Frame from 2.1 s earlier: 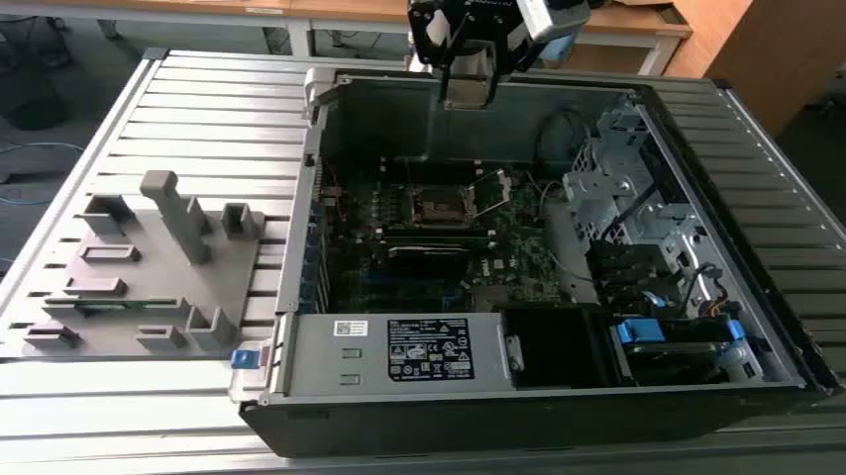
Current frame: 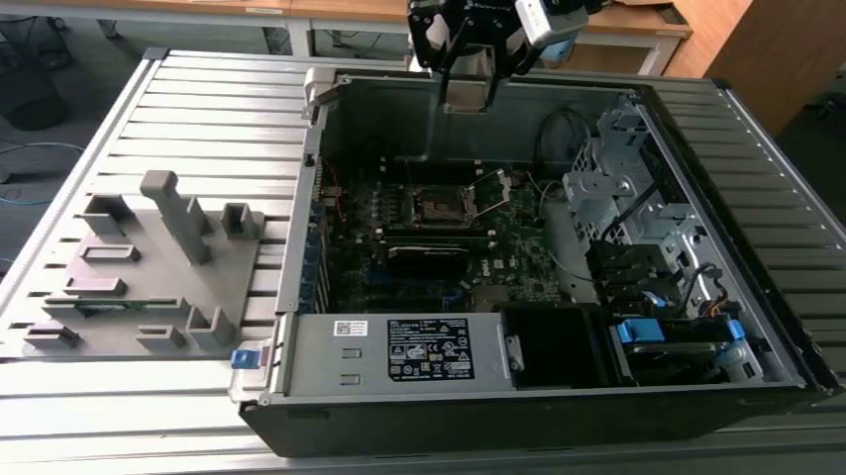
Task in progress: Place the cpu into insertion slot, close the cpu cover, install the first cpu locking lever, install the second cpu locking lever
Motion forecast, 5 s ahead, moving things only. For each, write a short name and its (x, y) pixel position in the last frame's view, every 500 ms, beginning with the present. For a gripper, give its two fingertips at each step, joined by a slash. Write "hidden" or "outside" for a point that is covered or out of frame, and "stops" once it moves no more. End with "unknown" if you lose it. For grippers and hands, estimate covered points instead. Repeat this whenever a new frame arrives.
silver square CPU: (465, 96) (465, 96) (465, 96) (465, 97) (465, 99) (465, 100) (465, 102) (464, 104) (464, 106) (463, 110) (462, 113)

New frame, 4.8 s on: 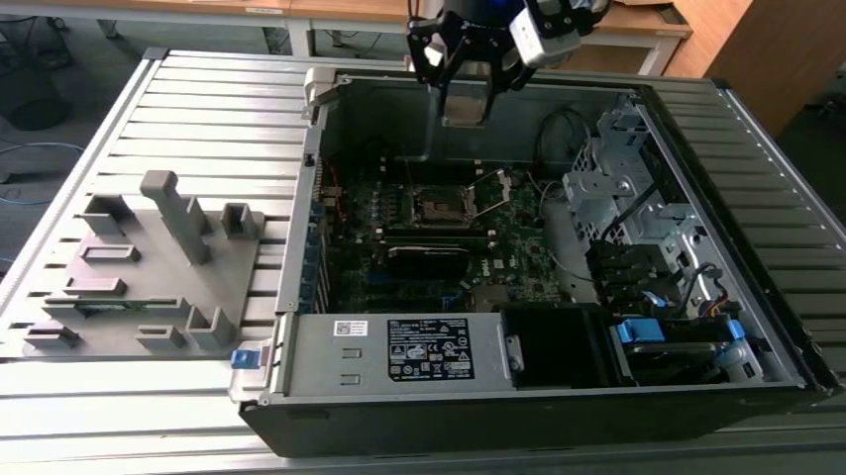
silver square CPU: (463, 112) (462, 115) (461, 117) (461, 119) (461, 119) (461, 120) (461, 122) (460, 123) stops
gripper: (481, 115)/(443, 115) (481, 118)/(443, 117) (480, 121)/(443, 120) (480, 123)/(443, 122) (480, 124)/(442, 123) (480, 124)/(442, 123) (479, 127)/(442, 126) stops

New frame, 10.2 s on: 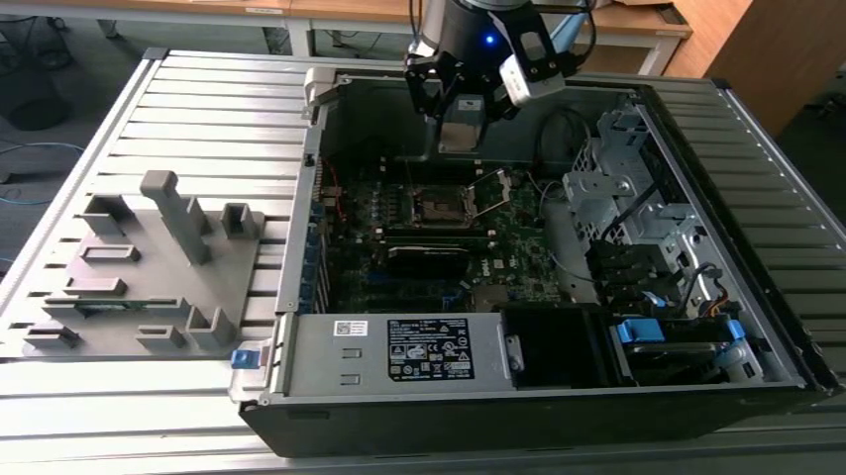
gripper: (477, 140)/(441, 140) (477, 142)/(441, 141) (476, 143)/(441, 142) (476, 143)/(441, 143) (476, 144)/(440, 143) (476, 144)/(440, 143) (476, 146)/(440, 146) (475, 150)/(440, 150) (474, 155)/(439, 154) stops

